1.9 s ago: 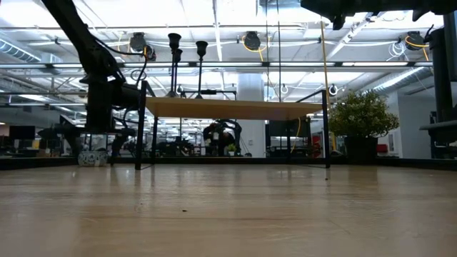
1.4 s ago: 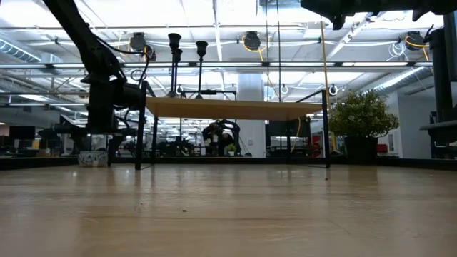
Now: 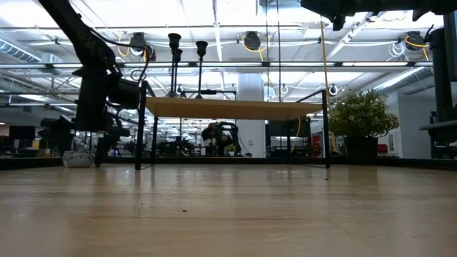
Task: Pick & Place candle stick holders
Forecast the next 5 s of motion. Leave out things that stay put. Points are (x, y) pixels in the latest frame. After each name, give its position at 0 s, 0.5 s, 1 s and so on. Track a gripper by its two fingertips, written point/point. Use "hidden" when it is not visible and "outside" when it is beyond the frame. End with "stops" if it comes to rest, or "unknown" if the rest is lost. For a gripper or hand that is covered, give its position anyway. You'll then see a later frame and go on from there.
textured grey round candle holder: (78, 159) (79, 159) (79, 159) (79, 159) (80, 159) (80, 159) (88, 159) (92, 158) stops
robot's left gripper: (59, 166)/(91, 171) (61, 167)/(89, 171) (61, 167)/(88, 171) (57, 166)/(88, 171) (55, 166)/(85, 171) (63, 167)/(89, 172) (60, 166)/(85, 171) (60, 166)/(84, 171) (60, 165)/(87, 172) (62, 148)/(91, 151) (68, 140)/(96, 142)

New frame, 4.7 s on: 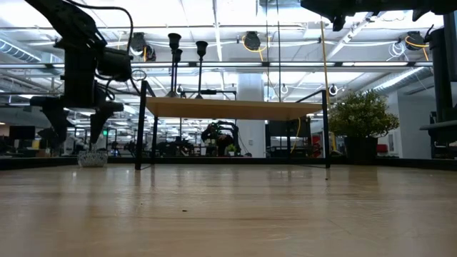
textured grey round candle holder: (92, 158) (92, 158) (92, 158) (92, 158) (92, 158) (89, 155) (77, 140) (71, 105) (98, 50) (143, 22) (194, 0)
robot's left gripper: (63, 141)/(93, 143) (70, 146)/(95, 148) (72, 155)/(89, 156) (78, 156)/(82, 156) (83, 156)/(84, 156) (77, 155)/(77, 156) (66, 140)/(66, 140) (56, 114)/(56, 114) (83, 65)/(83, 65) (138, 20)/(138, 20) (179, 1)/(179, 1)
robot's right gripper: outside/(301, 3) outside/(301, 3) outside/(301, 3) outside/(301, 3) outside/(301, 3) outside/(301, 3) outside/(301, 3) outside outside outside outside

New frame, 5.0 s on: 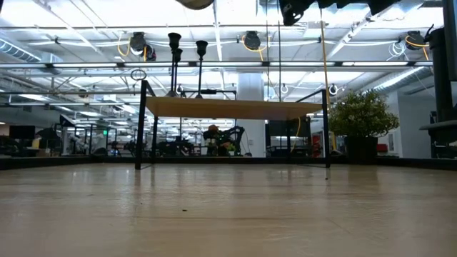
textured grey round candle holder: (194, 0) (201, 0) (196, 0) (198, 0) (204, 0) hidden hidden hidden hidden (220, 0) (221, 0)
robot's left gripper: (179, 1)/(179, 1) (187, 0)/(187, 0) (177, 8)/(178, 8) (183, 7)/(183, 7) (194, 0)/(194, 0) outside outside outside outside stops
robot's right gripper: outside outside outside/(215, 12) outside outside outside outside outside outside outside/(210, 2) outside/(210, 2)

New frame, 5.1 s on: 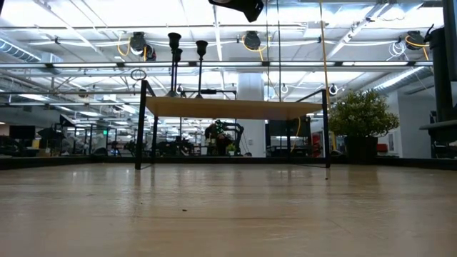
textured grey round candle holder: (221, 0) (222, 0) (223, 0) (224, 2) (234, 21) (250, 52) (259, 65) (269, 78) (269, 92) stops
robot's left gripper: outside outside outside outside outside outside (129, 6)/(139, 0) (133, 10)/(144, 5) (138, 10)/(149, 3) (146, 10)/(158, 3) (148, 10)/(159, 3)
robot's right gripper: outside/(210, 1) outside/(211, 1) outside/(211, 2) outside/(211, 6) (219, 17)/(220, 37) (247, 56)/(254, 61) (254, 76)/(267, 81) (257, 83)/(272, 89) (258, 91)/(275, 95) (254, 94)/(271, 98) (253, 93)/(269, 99)

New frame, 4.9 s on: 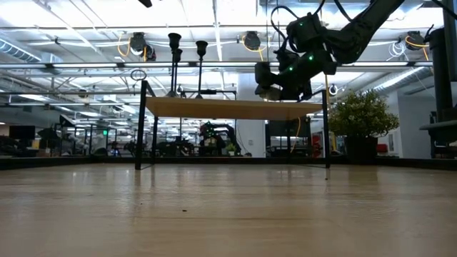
robot's left gripper: (148, 10)/(159, 3) (147, 10)/(158, 3) (144, 8)/(155, 1) outside outside outside outside outside outside outside outside
robot's right gripper: (255, 93)/(272, 99) (251, 96)/(268, 102) (242, 74)/(257, 86) outside/(268, 26) outside/(292, 4) outside/(302, 20) outside/(302, 21) outside/(302, 21) outside/(301, 24) stops

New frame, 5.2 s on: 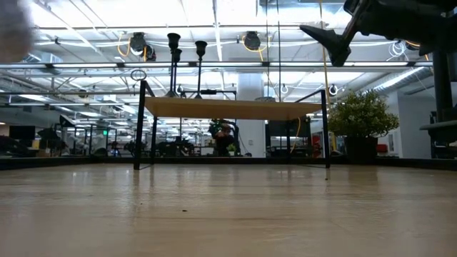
white speckled candle holder: (0, 27) (129, 21) (192, 24) (227, 15) (229, 16) (244, 9) (252, 8) (253, 5) (249, 9) stops
robot's left gripper: outside (136, 16)/(136, 16) (195, 10)/(195, 10) outside outside outside outside outside outside stops
robot's right gripper: outside/(299, 27) (289, 1)/(284, 44) outside/(271, 25) (262, 6)/(250, 37) (241, 10)/(228, 32) outside/(224, 24) (238, 14)/(227, 36) (236, 16)/(227, 37) stops

